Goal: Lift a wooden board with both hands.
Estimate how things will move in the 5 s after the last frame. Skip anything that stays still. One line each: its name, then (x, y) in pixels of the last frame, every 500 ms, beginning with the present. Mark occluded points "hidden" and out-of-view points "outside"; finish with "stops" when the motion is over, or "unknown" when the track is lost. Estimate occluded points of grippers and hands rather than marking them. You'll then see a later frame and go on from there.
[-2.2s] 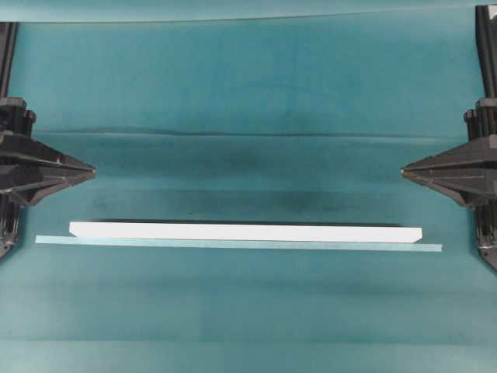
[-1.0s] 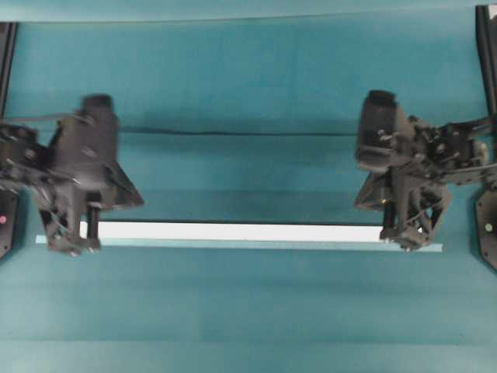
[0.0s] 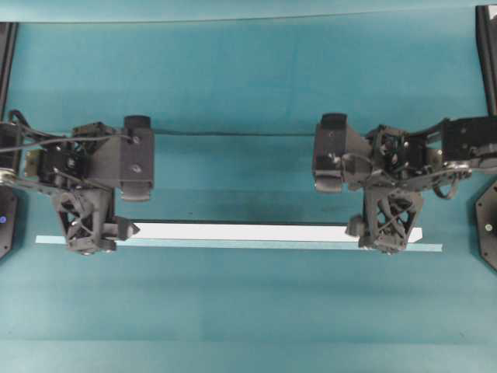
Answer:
long white wooden board: (245, 232) (245, 232) (245, 232) (245, 232) (245, 232) (245, 232) (245, 231) (245, 224) (245, 208) (245, 192) (245, 176)
robot's left gripper: (131, 202) (138, 211) (146, 222) (145, 228) (140, 228) (140, 228) (141, 228) (138, 216) (126, 200) (118, 187) (114, 171)
robot's right gripper: (357, 206) (355, 214) (349, 225) (347, 231) (344, 232) (346, 232) (345, 233) (348, 227) (356, 202) (361, 189) (371, 170)

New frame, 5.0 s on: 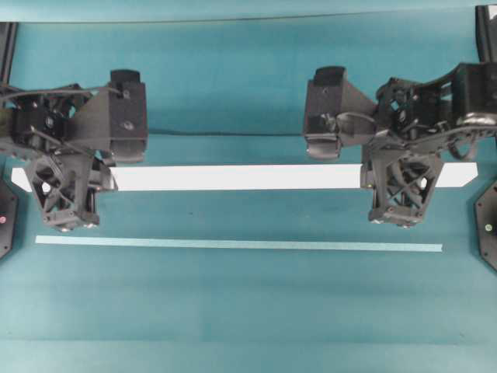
long white wooden board: (245, 177) (245, 163) (246, 147) (246, 130) (247, 117) (246, 114) (248, 137) (251, 162) (251, 181) (250, 198) (248, 212)
robot's left gripper: (115, 172) (111, 153) (111, 143) (100, 122) (99, 107) (99, 102) (101, 109) (120, 153) (127, 176) (136, 192) (144, 209)
robot's right gripper: (370, 171) (381, 160) (393, 145) (407, 125) (410, 113) (409, 113) (406, 120) (371, 162) (366, 184) (350, 197) (343, 211)

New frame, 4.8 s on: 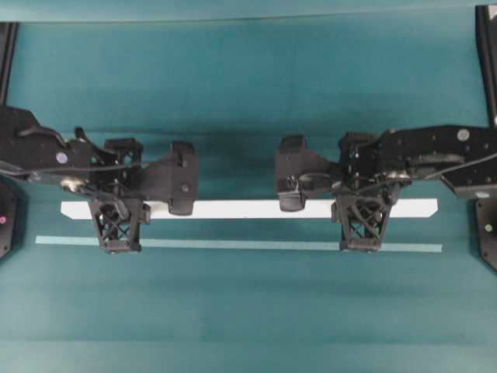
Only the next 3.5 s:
long white wooden board: (249, 209) (247, 217) (246, 225) (246, 229) stops
robot's left gripper: (143, 206) (144, 211) (148, 223) (149, 224) (149, 225) (151, 226) (147, 226) (149, 223)
robot's right gripper: (345, 205) (340, 219) (338, 227) (339, 230) (337, 232) (335, 232) (329, 230) (326, 226)

